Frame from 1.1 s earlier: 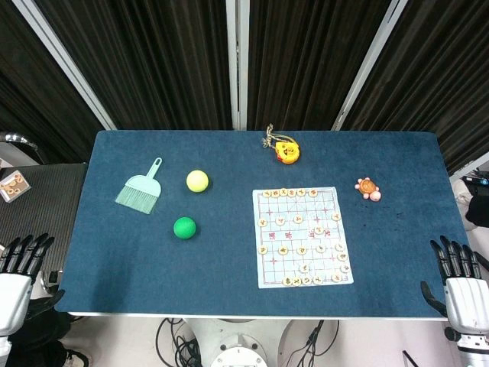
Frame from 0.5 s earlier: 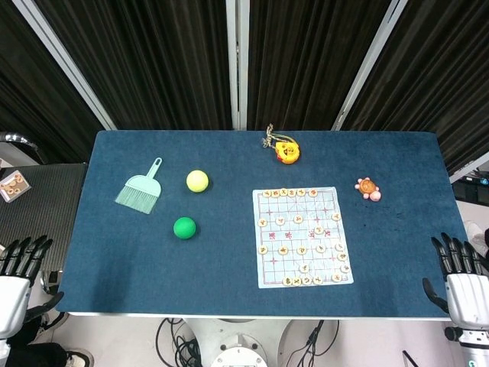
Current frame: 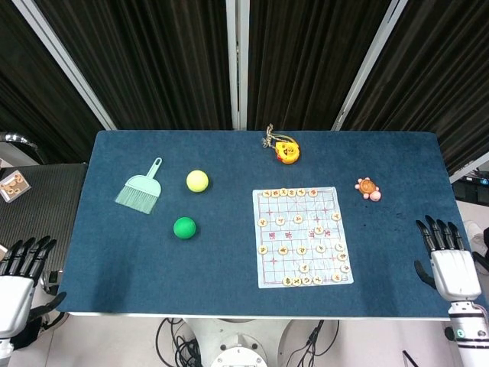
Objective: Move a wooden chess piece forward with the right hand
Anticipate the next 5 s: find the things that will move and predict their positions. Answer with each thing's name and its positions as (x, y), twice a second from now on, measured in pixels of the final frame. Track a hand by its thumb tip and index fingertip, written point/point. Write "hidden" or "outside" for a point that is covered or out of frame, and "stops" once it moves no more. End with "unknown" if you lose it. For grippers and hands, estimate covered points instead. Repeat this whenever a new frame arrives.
right robot hand: (416, 261)/(417, 221) (386, 246)/(374, 210) (369, 244)/(353, 218) (350, 237)/(343, 219) (337, 235)/(333, 219) (333, 237)/(327, 220) (335, 238)/(327, 219) (337, 235)/(328, 215) (337, 230)/(329, 210) (336, 227)/(328, 209) (356, 233)/(347, 214)

